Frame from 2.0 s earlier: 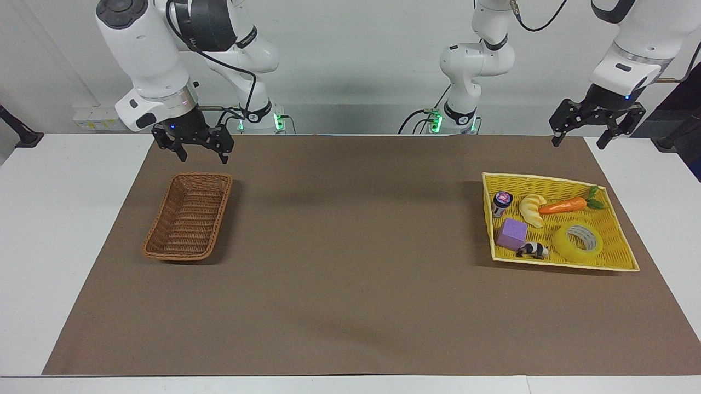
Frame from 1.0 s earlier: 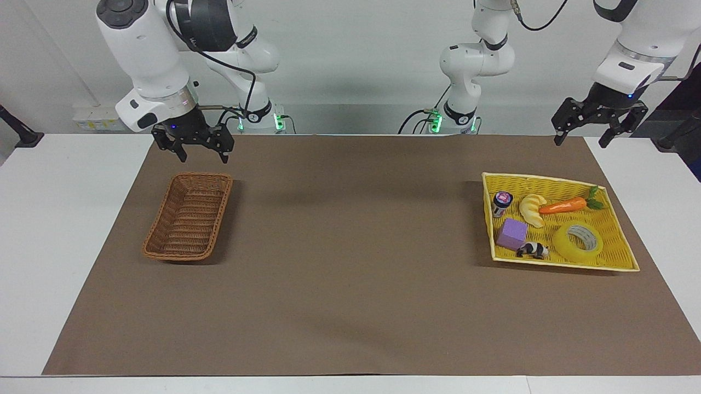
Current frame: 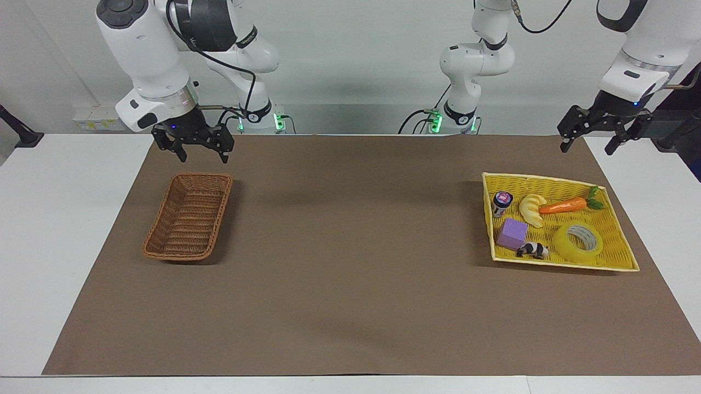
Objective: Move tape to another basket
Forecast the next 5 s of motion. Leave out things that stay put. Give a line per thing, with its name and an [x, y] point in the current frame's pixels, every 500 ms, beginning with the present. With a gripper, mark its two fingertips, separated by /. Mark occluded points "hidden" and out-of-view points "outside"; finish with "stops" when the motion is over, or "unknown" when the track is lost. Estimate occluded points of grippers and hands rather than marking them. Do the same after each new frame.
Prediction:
yellow tape roll: [577, 242] [577, 242] [577, 242] [577, 242] [577, 242] [577, 242] [578, 240] [581, 232] [528, 230] [463, 223] [422, 205]
robot's left gripper: [566, 150]/[608, 152] [579, 171]/[620, 175] [582, 199]/[620, 204] [597, 235]/[633, 239] [600, 245]/[635, 249] [580, 243]/[612, 247] [585, 244]/[597, 246] [600, 236]/[608, 238] [550, 233]/[558, 234] [475, 228]/[482, 230] [436, 210]/[443, 212]
robot's right gripper: [186, 159]/[224, 160] [186, 159]/[224, 160] [186, 159]/[224, 160] [186, 159]/[224, 160] [187, 158]/[225, 159] [217, 144]/[252, 139] [230, 142]/[263, 132] [277, 149]/[307, 134] [331, 162]/[354, 145] [369, 172]/[391, 155] [376, 192]/[397, 179]

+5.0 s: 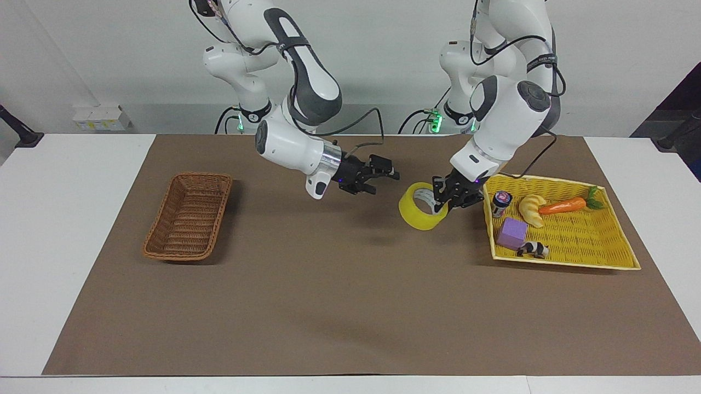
yellow tape roll: [423, 206] [405, 192] [405, 192] [404, 191] [403, 190] [400, 193] [385, 198] [352, 204] [303, 203] [248, 201] [214, 203]
robot's left gripper: [436, 211]/[443, 213] [418, 197]/[425, 199] [418, 197]/[425, 199] [417, 196]/[424, 198] [417, 196]/[423, 198] [417, 195]/[441, 201] [464, 202]/[498, 206] [540, 170]/[581, 174] [553, 145]/[595, 149] stops
robot's right gripper: [376, 191]/[397, 178] [390, 196]/[412, 184] [392, 198]/[409, 189] [400, 198]/[406, 195] [403, 197]/[403, 197] [399, 200]/[399, 200] [393, 203]/[393, 203] [356, 210]/[356, 210] [300, 208]/[300, 208] [246, 203]/[246, 203] [214, 204]/[214, 204]

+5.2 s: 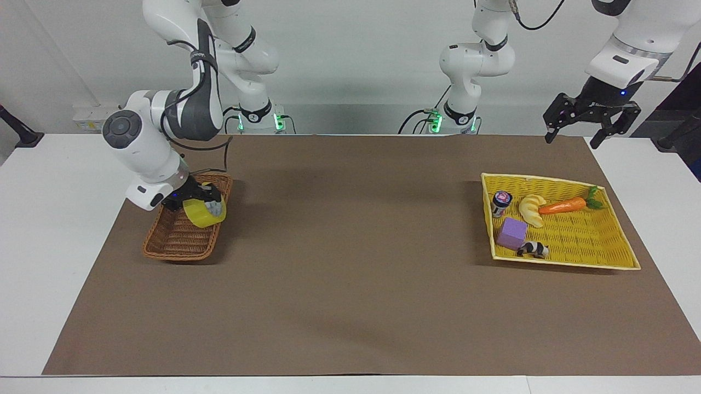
yellow tape roll: [205, 205] [190, 215] [189, 218] [182, 220] stops
robot's right gripper: [200, 208]/[200, 208] [186, 220]/[196, 218] [171, 220]/[202, 213] [161, 224]/[195, 216] [155, 226]/[191, 220] [151, 220]/[189, 216] [175, 197]/[214, 196] [170, 166]/[210, 168] [169, 166]/[208, 168] [168, 159]/[208, 161] [175, 161]/[215, 161]

